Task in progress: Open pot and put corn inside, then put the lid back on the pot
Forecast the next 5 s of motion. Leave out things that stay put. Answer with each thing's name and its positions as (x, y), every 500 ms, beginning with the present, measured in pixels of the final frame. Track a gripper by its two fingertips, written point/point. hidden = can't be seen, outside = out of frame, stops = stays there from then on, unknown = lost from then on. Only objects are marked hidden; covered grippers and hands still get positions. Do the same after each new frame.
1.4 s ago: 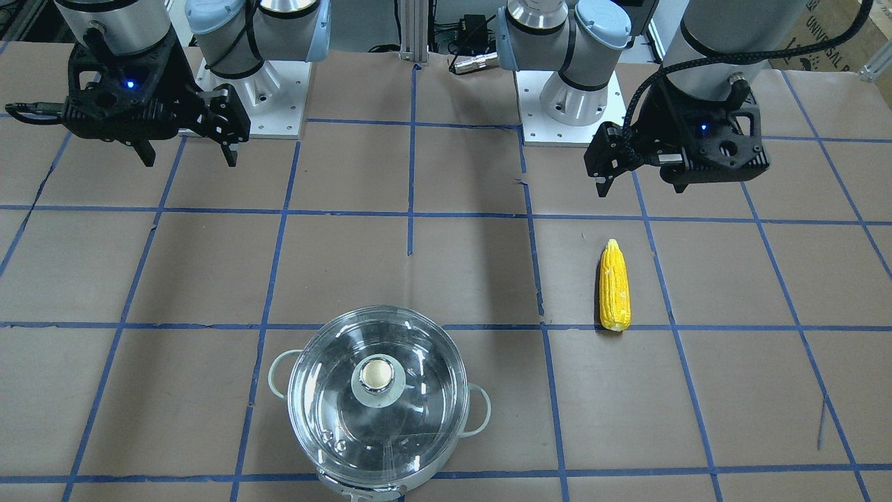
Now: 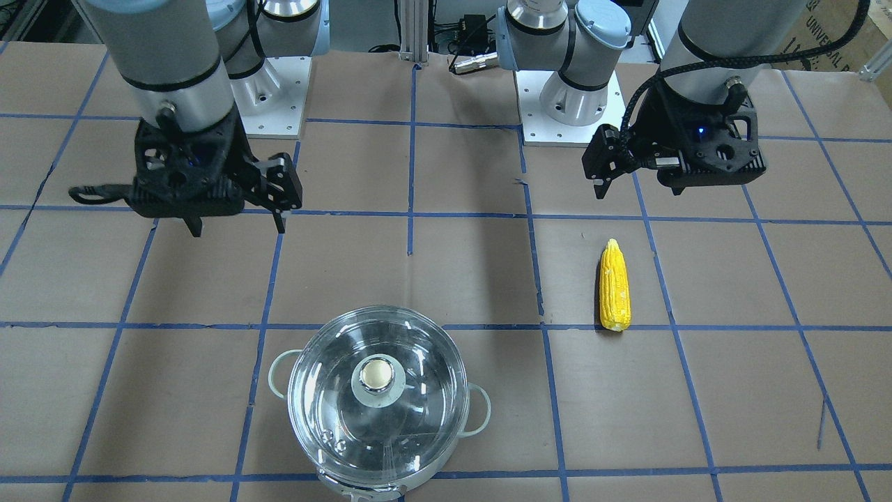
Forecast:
glass pot lid with knob: (378, 389) (378, 389) (378, 389) (378, 389) (378, 389) (378, 389) (370, 394) (361, 399) (283, 386) (152, 358) (128, 356)
robot's left gripper: (670, 190)/(601, 194) (670, 191)/(601, 194) (670, 188)/(601, 190) (669, 185)/(600, 184) (668, 185)/(599, 184) (668, 186)/(599, 185) (668, 186)/(600, 185) (668, 186)/(600, 185) (674, 182)/(604, 182) (682, 208)/(617, 205) (662, 266)/(606, 259)
robot's right gripper: (282, 232)/(205, 235) (353, 338)/(278, 347) (386, 379)/(316, 390) (404, 372)/(338, 383) (403, 376)/(340, 386) (400, 386)/(342, 395) (388, 392)/(352, 398) (382, 394)/(348, 399) (331, 382)/(292, 389) (166, 351)/(120, 360) (138, 349)/(91, 356)

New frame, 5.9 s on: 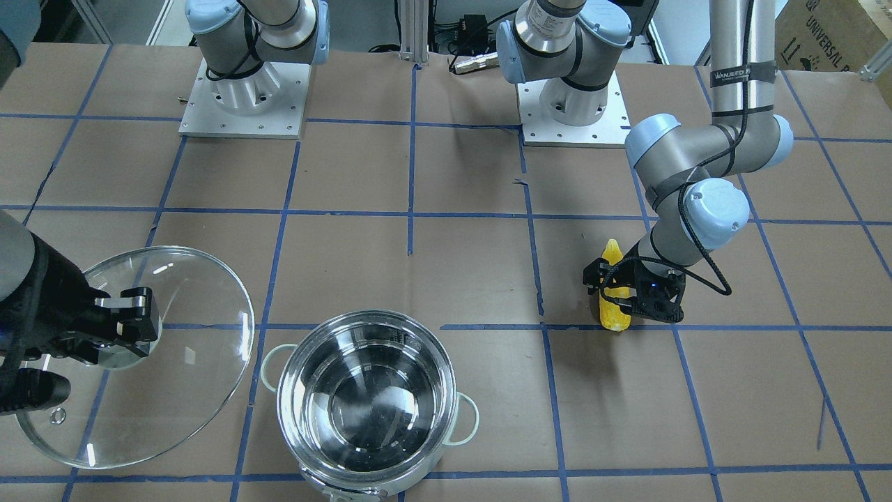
glass pot lid with knob: (134, 357) (135, 357) (135, 357) (136, 357) (137, 357) (139, 357) (145, 356) (174, 340) (204, 325) (225, 306) (240, 297)
yellow corn cob: (613, 286) (614, 285) (615, 284) (545, 323) (474, 362) (408, 398) (380, 414) (370, 415) (361, 415) stops
robot's left gripper: (638, 299)/(592, 290) (628, 303)/(595, 297) (623, 302)/(603, 299) (596, 325)/(578, 322) (489, 368)/(470, 366) (423, 400)/(403, 398) (406, 406)/(377, 402) (458, 409)/(390, 402) (564, 365)/(496, 356) (645, 268)/(576, 261) (660, 197)/(587, 192)
robot's right gripper: (146, 350)/(99, 357) (147, 350)/(101, 357) (148, 349)/(101, 356) (149, 348)/(102, 355) (150, 348)/(104, 355) (150, 348)/(104, 356) (158, 347)/(111, 354) (173, 339)/(126, 348) (222, 321)/(177, 331) (244, 297)/(203, 306) (255, 276)/(218, 283)

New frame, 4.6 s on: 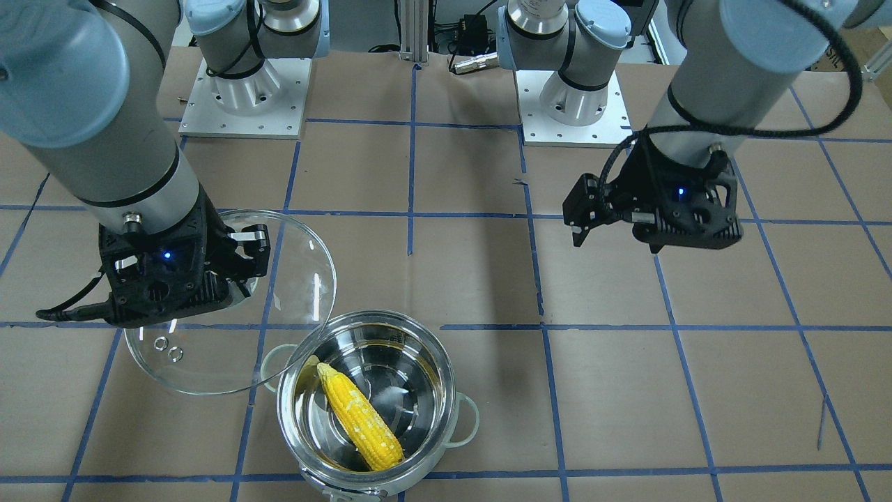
glass pot lid with knob: (229, 303) (242, 296) (262, 303) (297, 343) (332, 383) (341, 390) (349, 397) (357, 403) stops
robot's left gripper: (648, 250)/(579, 244) (662, 190)/(589, 185) (667, 183)/(595, 180) (666, 189)/(594, 187) stops
robot's right gripper: (247, 292)/(208, 301) (255, 273)/(219, 280) (286, 293)/(250, 297) (337, 342)/(302, 345) (350, 378)/(314, 381) (365, 391)/(330, 394) (378, 395)/(343, 398) (380, 404)/(346, 407) stops

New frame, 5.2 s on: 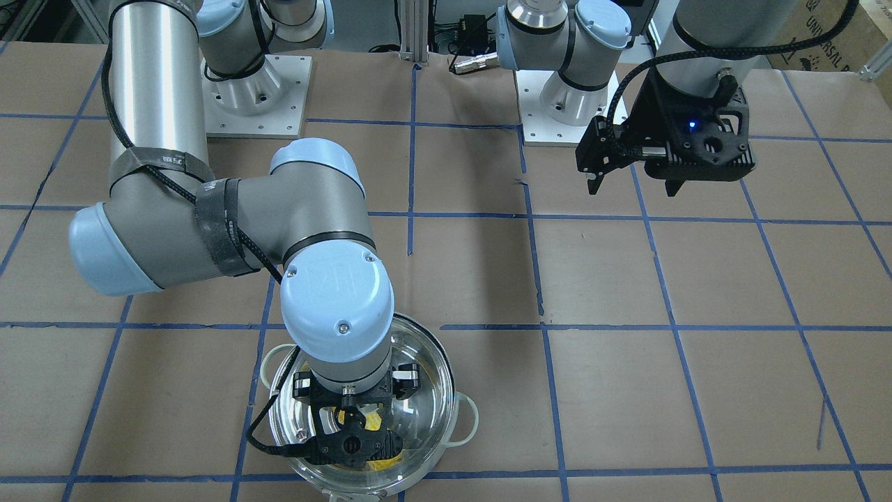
robot's right gripper: (380, 402)/(347, 404) (384, 401)/(352, 404) (394, 399)/(340, 403) (399, 400)/(336, 405) (404, 407)/(339, 413) (413, 417)/(348, 424) (427, 414)/(362, 421) (426, 407)/(362, 412) (423, 398)/(359, 403) (421, 393)/(358, 398) (413, 403)/(347, 408)

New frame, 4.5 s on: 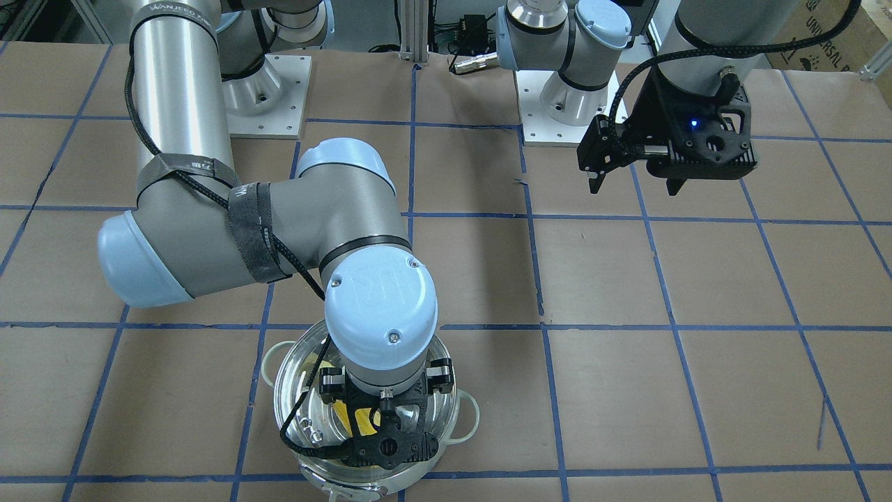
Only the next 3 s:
robot's right gripper: (421, 394)/(358, 398) (416, 400)/(351, 406) (348, 415)/(270, 418) (240, 349)/(157, 343) (240, 220)/(161, 214) (252, 191)/(174, 191) (264, 193)/(189, 194)

